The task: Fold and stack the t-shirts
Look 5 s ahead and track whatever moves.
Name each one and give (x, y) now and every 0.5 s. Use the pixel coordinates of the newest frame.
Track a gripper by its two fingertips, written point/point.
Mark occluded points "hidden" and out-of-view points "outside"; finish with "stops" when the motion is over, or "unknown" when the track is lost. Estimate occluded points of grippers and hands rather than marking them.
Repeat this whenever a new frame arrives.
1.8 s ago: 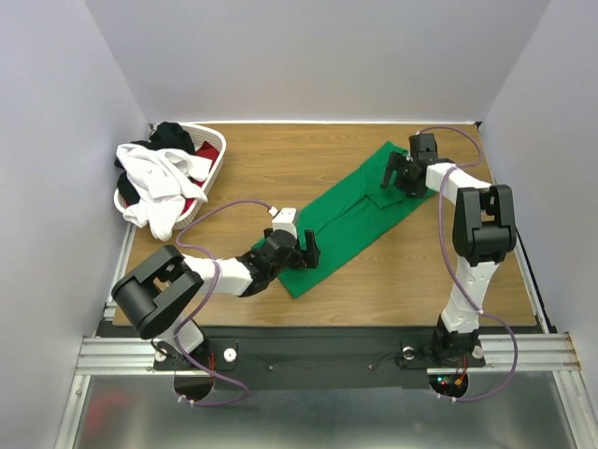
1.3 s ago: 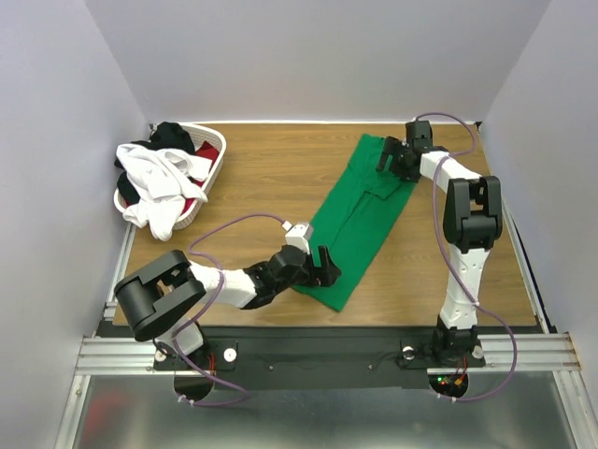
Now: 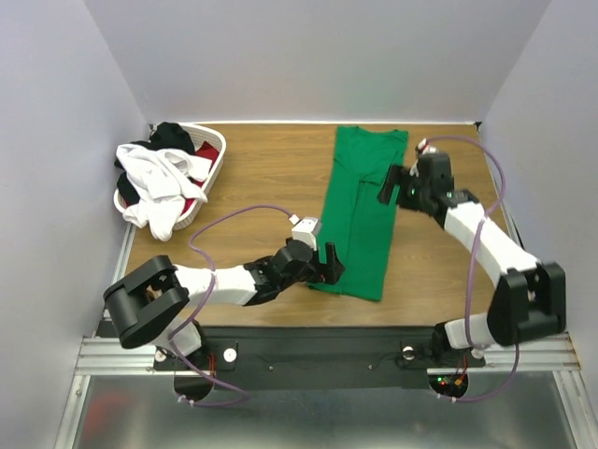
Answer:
green t-shirt: (362, 211) (362, 211) (362, 211) (362, 211) (362, 211) (362, 211) (362, 210) (362, 210) (361, 210) (361, 206) (362, 197)
robot's left gripper: (317, 262)/(343, 267) (296, 266)/(323, 269) (292, 268)/(319, 271) (290, 269)/(317, 272) (292, 269)/(316, 272) (300, 271)/(315, 273) (302, 273)/(317, 276) (308, 279)/(318, 282) (314, 284)/(314, 284) (320, 271)/(320, 271) (321, 234)/(321, 234)
robot's right gripper: (378, 196)/(405, 202) (362, 263)/(388, 266) (361, 285)/(386, 290) (370, 293)/(388, 297) (378, 294)/(382, 295) (377, 293)/(378, 293) (374, 291)/(375, 291) (373, 289)/(374, 289) (373, 289)/(374, 289) (370, 279)/(371, 279) (367, 249)/(368, 249)

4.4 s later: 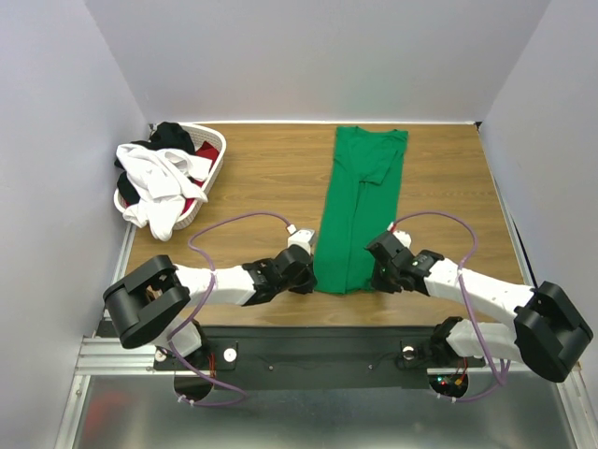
green t-shirt: (361, 209) (361, 199) (362, 190) (363, 184) stops
robot's left gripper: (316, 281)/(316, 281) (321, 239)/(321, 239) (328, 214)/(328, 214) (333, 192)/(334, 193) (336, 183)/(336, 183) (333, 183)/(334, 183) (336, 177)/(337, 177) (319, 178)/(344, 181) (361, 198)/(385, 207) (351, 212)/(375, 219) (352, 220)/(375, 227)
robot's right gripper: (373, 286)/(374, 286) (366, 256)/(366, 257) (380, 228)/(381, 228) (388, 212)/(389, 212) (389, 201)/(390, 201) (392, 199)/(393, 199) (395, 192)/(395, 193) (387, 178)/(412, 184) (381, 191)/(406, 197) (383, 224)/(408, 230) (385, 232)/(403, 237)

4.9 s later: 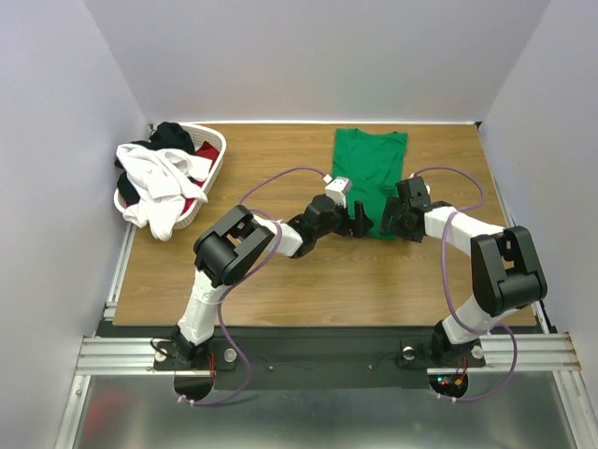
green t-shirt: (366, 182) (366, 186) (365, 189) (365, 191) (365, 192) (365, 193) (365, 194) (365, 203) (359, 214) (352, 219) (349, 213)
robot's left gripper: (351, 218)/(374, 224) (354, 224)/(376, 230) (330, 229)/(356, 234) (310, 228)/(331, 229) (312, 229)/(329, 231) (321, 234)/(332, 236) (325, 235)/(326, 236) (324, 248)/(325, 248) (320, 258)/(321, 258) (316, 251)/(318, 251) (318, 235)/(320, 235)
robot's right gripper: (384, 231)/(406, 237) (391, 235)/(394, 237) (391, 239)/(391, 239) (391, 241)/(391, 241) (391, 242)/(391, 242) (391, 242)/(391, 242) (392, 244)/(392, 244) (393, 255)/(393, 255) (386, 263)/(386, 263) (381, 261)/(381, 261) (389, 234)/(389, 234)

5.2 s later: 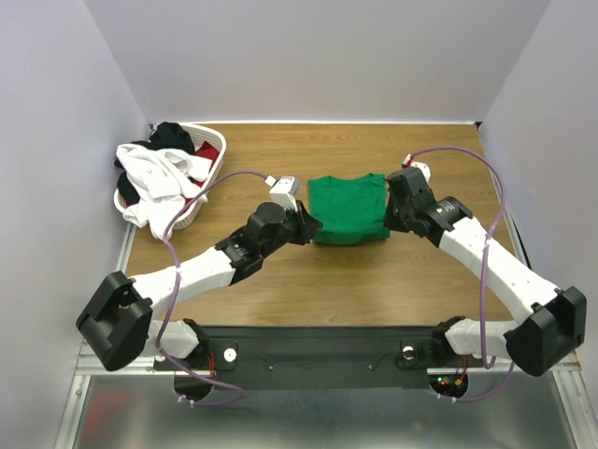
green t-shirt: (349, 209) (352, 203) (355, 198) (354, 192) (352, 191) stops
robot's left gripper: (319, 224)/(320, 224) (319, 200)/(320, 200) (323, 186)/(324, 186) (319, 177)/(320, 177) (316, 176)/(317, 176) (308, 173)/(320, 171) (309, 161)/(335, 160) (323, 179)/(348, 180) (316, 191)/(341, 191) stops
robot's right gripper: (390, 220)/(390, 220) (389, 190)/(389, 190) (391, 175)/(391, 175) (386, 162)/(386, 162) (379, 158)/(379, 158) (368, 159)/(383, 160) (371, 143)/(401, 148) (383, 162)/(408, 169) (382, 174)/(399, 182) (374, 175)/(390, 181) (355, 181)/(368, 185)

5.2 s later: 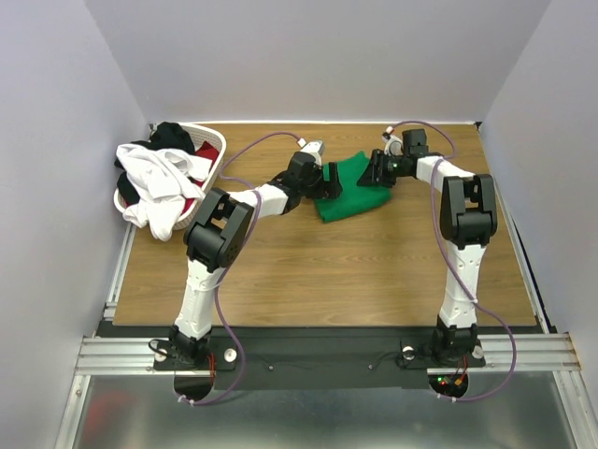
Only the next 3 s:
green t-shirt: (350, 188) (357, 175) (403, 156) (434, 151) (439, 151) stops
robot's left gripper: (319, 188)/(343, 189) (314, 181)/(339, 182) (301, 178)/(327, 179) (298, 181)/(325, 181) (295, 184)/(322, 184) (284, 175)/(312, 175) (257, 186)/(287, 185)
robot's right gripper: (357, 184)/(364, 186) (374, 170)/(376, 171) (422, 155)/(424, 154) (453, 150)/(455, 149) (449, 148)/(478, 145) (456, 132)/(489, 130) (394, 177)/(424, 177)

